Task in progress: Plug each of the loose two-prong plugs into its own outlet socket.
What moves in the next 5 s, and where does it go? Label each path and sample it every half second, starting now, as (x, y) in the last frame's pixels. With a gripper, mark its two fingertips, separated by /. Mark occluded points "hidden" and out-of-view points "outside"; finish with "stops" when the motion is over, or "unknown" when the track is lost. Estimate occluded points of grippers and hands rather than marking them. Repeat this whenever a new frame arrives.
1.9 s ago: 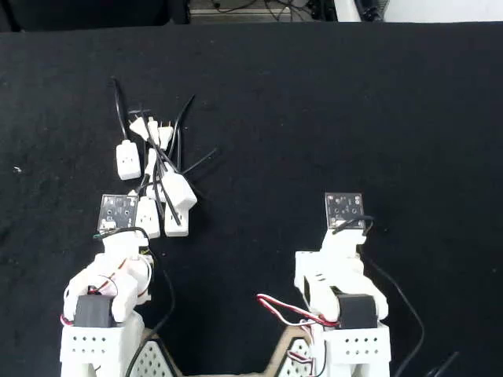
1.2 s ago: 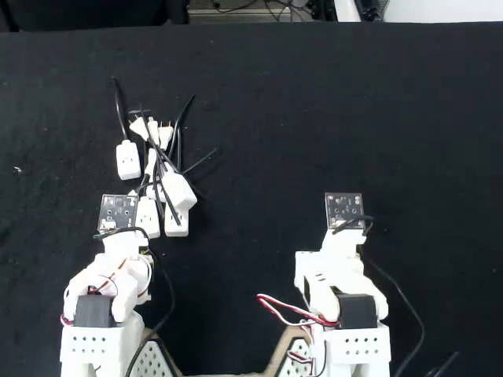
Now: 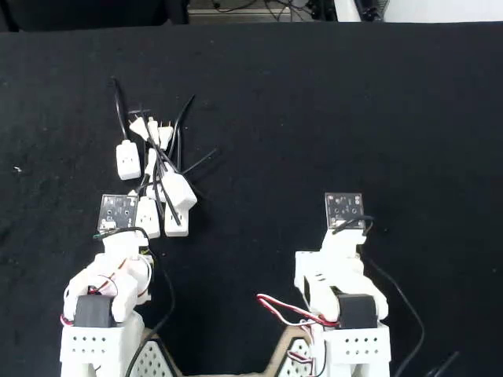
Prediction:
left gripper: (132, 253)/(140, 253) (132, 253)/(140, 253) (132, 253)/(140, 253) (101, 242)/(110, 239) (73, 224)/(81, 221) (37, 204)/(45, 200) (65, 207)/(73, 205) (108, 216)/(118, 216) (119, 195)/(133, 194) (126, 175)/(144, 173) (122, 166)/(142, 163)
right gripper: (314, 253)/(324, 253) (314, 253)/(324, 253) (314, 253)/(324, 253) (311, 238)/(320, 237) (307, 204)/(315, 202) (334, 164)/(342, 162) (310, 152)/(319, 150) (272, 148)/(281, 145) (264, 161)/(273, 158) (257, 174)/(266, 172) (253, 186)/(262, 183)

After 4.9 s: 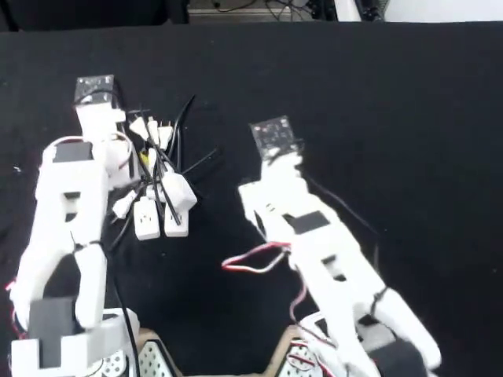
white outlet socket with black cord: (176, 215) (176, 215) (176, 215) (169, 216) (136, 221) (109, 226) (110, 226) hidden (110, 226) stops
white outlet socket with black cord: hidden hidden hidden hidden hidden (86, 149) (86, 149) hidden hidden hidden (68, 148)
white outlet socket with black cord: (176, 186) (176, 186) (176, 190) (165, 196) (108, 203) (63, 208) hidden (55, 204) stops
white outlet socket with black cord: (146, 214) (146, 214) (146, 214) (146, 214) hidden hidden (83, 210) (88, 210) hidden hidden (72, 221)
white outlet socket with black cord: (160, 182) (160, 182) hidden hidden hidden (135, 176) (135, 176) (130, 176) (105, 174) (96, 174) (98, 175)
white two-prong plug with black cord: (124, 203) (124, 203) (123, 204) (121, 206) hidden hidden hidden (57, 187) hidden hidden hidden
white two-prong plug with black cord: (140, 129) (140, 129) hidden hidden hidden (113, 134) (116, 134) hidden (99, 116) (100, 119) (103, 124)
white two-prong plug with black cord: (165, 137) (165, 137) hidden hidden hidden (152, 141) (152, 141) hidden (121, 128) stops
white two-prong plug with black cord: (153, 132) (153, 132) hidden hidden hidden (101, 154) (94, 156) hidden hidden hidden (83, 146)
white two-prong plug with black cord: (151, 163) (151, 163) hidden hidden hidden (120, 163) (120, 163) hidden hidden hidden (101, 151)
left gripper: (122, 165)/(141, 162) (128, 173)/(150, 166) (146, 189)/(174, 176) (148, 200)/(178, 185) (103, 202)/(123, 186) (67, 199)/(80, 183) (83, 182)/(102, 169) (131, 178)/(158, 170) (100, 176)/(121, 162) (81, 178)/(99, 162) (70, 183)/(87, 169)

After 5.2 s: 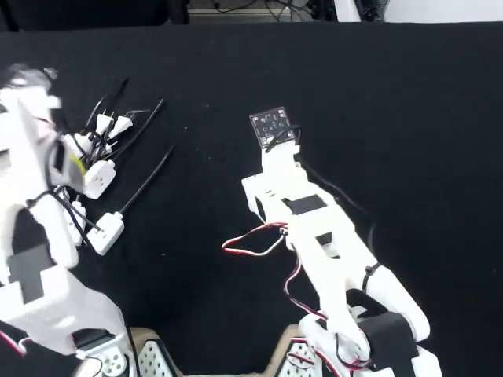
white outlet socket with black cord: (110, 226) (110, 226) (110, 226) (117, 222) (159, 199) (197, 179) (193, 195) (174, 196) (164, 192) stops
left gripper: (66, 185)/(82, 171) (100, 228)/(124, 223) (96, 223)/(126, 236) (106, 217)/(130, 232) (148, 194)/(172, 204) (186, 176)/(210, 180) (181, 189)/(204, 195) (163, 192)/(186, 197) (153, 183)/(176, 185) (153, 183)/(175, 185) (154, 191)/(175, 194)
right gripper: (258, 187)/(267, 184) (258, 187)/(267, 184) (258, 187)/(267, 184) (260, 186)/(269, 183) (278, 179)/(287, 178) (313, 168)/(322, 169) (313, 168)/(322, 169) (311, 168)/(321, 169) (310, 168)/(320, 169) (309, 168)/(318, 169) (306, 168)/(316, 169)

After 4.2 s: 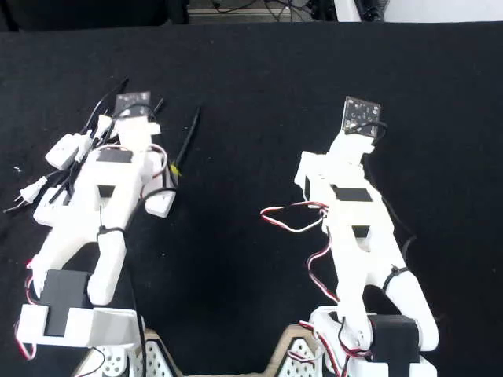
left gripper: (153, 177)/(175, 179) (154, 186)/(175, 188) (154, 195)/(175, 198) (150, 196)/(166, 197) (146, 196)/(159, 194) (144, 194)/(157, 192) (142, 192)/(156, 190) (139, 190)/(153, 187) (134, 187)/(148, 184) (129, 184)/(142, 181) (134, 186)/(146, 184)

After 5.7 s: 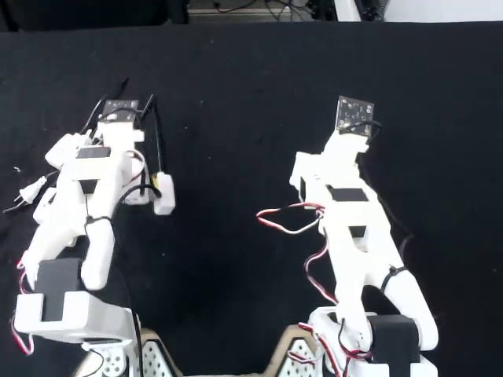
white outlet socket with black cord: (163, 188) (161, 188) (160, 188) (160, 188) (161, 190) (177, 188) (205, 183) (205, 183) (199, 203) (193, 217) (190, 219)
left gripper: (143, 190)/(155, 188) (136, 179)/(149, 176) (150, 176)/(163, 174) (154, 183)/(167, 181) (145, 189)/(158, 187) (156, 193)/(167, 192) (186, 173)/(200, 173) (161, 151)/(184, 146) (154, 176)/(178, 165) (145, 190)/(169, 175) (120, 189)/(143, 171)
right gripper: (305, 168)/(314, 169) (305, 168)/(314, 169) (305, 168)/(314, 169) (305, 168)/(314, 169) (305, 168)/(314, 169) (305, 168)/(314, 169) (305, 168)/(314, 169) (305, 168)/(314, 169) (299, 170)/(308, 170) (272, 184)/(282, 182) (222, 217)/(236, 205)

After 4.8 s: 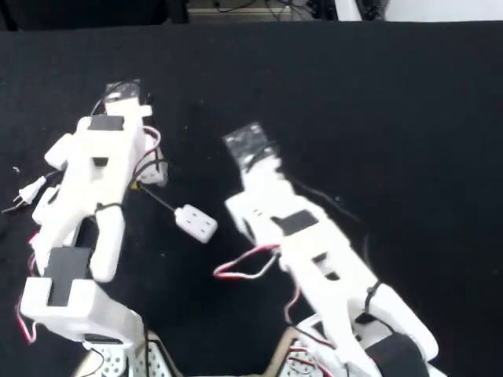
white outlet socket with black cord: (190, 219) (190, 219) (190, 219) (199, 213) (218, 210) (251, 229) (253, 208) (253, 206) (253, 204) (251, 198) (250, 192)
left gripper: (138, 187)/(160, 173) (93, 193)/(118, 169) (95, 193)/(121, 169) stops
right gripper: (239, 204)/(250, 197) (196, 237)/(215, 217) (193, 237)/(211, 214) (199, 230)/(214, 208) (220, 226)/(233, 203) (261, 240)/(265, 217) (263, 221)/(269, 197) (264, 221)/(272, 194) (266, 220)/(275, 192) (271, 208)/(284, 186) (276, 196)/(293, 181)

